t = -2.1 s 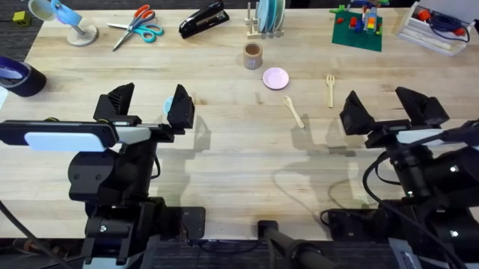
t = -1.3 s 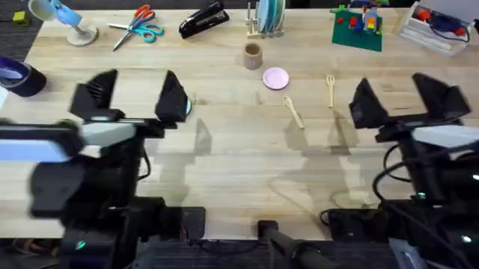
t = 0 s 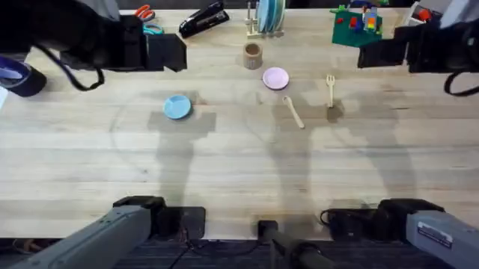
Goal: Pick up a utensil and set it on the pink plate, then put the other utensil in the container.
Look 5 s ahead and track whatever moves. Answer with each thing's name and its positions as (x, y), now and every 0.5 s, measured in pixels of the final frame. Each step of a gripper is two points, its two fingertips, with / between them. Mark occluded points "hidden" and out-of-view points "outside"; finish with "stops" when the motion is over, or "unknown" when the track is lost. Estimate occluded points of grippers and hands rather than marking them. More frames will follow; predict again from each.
wooden fork: (331, 90) (331, 90) (331, 90) (331, 90) (331, 90) (333, 90) (332, 84) (309, 64) (285, 64) (281, 71) (280, 73)
robot's right gripper: (364, 60)/(408, 59) (361, 60)/(404, 59) (345, 67)/(385, 71) (323, 92)/(355, 98) (318, 87)/(348, 93) (332, 87)/(332, 88) (331, 83)/(331, 83) (304, 50)/(304, 50) (282, 56)/(282, 56) (279, 63)/(279, 63) (278, 66)/(278, 66)

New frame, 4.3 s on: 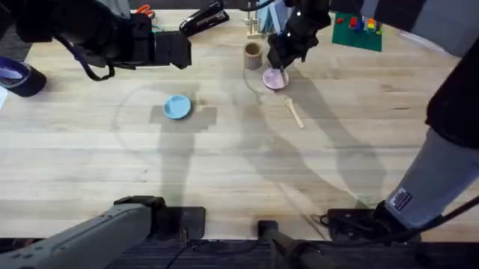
robot's left gripper: (135, 65)/(178, 63) (135, 65)/(178, 63) (135, 65)/(178, 63) (135, 65)/(178, 63) (135, 65)/(178, 63) (135, 65)/(178, 63) (135, 60)/(178, 58) (159, 17)/(196, 26) (194, 31)/(209, 53) (199, 30)/(210, 55) (199, 30)/(210, 55)
robot's right gripper: (279, 64)/(279, 64) (279, 63)/(279, 63) (278, 67)/(278, 67) (277, 70)/(277, 70) (264, 75)/(291, 64) (268, 78)/(297, 66) (295, 34)/(333, 24) (327, 16)/(371, 7) (327, 23)/(370, 15) (328, 50)/(370, 40) (302, 87)/(341, 75)

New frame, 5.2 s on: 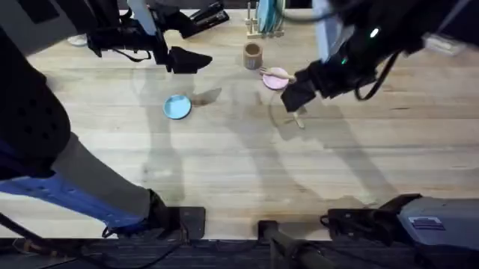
wooden spoon: (293, 111) (293, 112) (292, 112) (291, 113) (290, 87) (288, 61) hidden hidden hidden hidden hidden
robot's right gripper: (294, 106)/(329, 94) (283, 120)/(313, 110) (280, 120)/(308, 109) (291, 109)/(291, 109) (294, 113)/(294, 113) (289, 70)/(289, 70) (283, 10)/(283, 10) outside outside outside (257, 8)/(257, 8)

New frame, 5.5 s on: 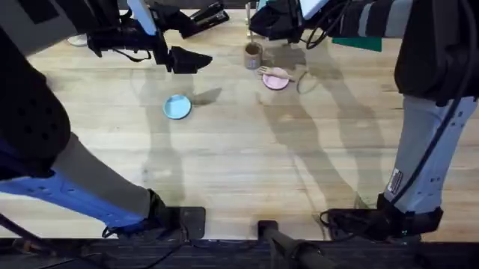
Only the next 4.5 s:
wooden spoon: (251, 37) (250, 41) (249, 45) (249, 45) (249, 46) (249, 48) (248, 52) stops
robot's right gripper: (251, 24)/(251, 24) (250, 30)/(250, 30) (249, 37)/(249, 37) (249, 38)/(249, 38) (249, 40)/(249, 40) (249, 40)/(249, 40) (251, 53)/(248, 27) (252, 44)/(250, 24) (261, 3)/outside (299, 41)/(318, 31)

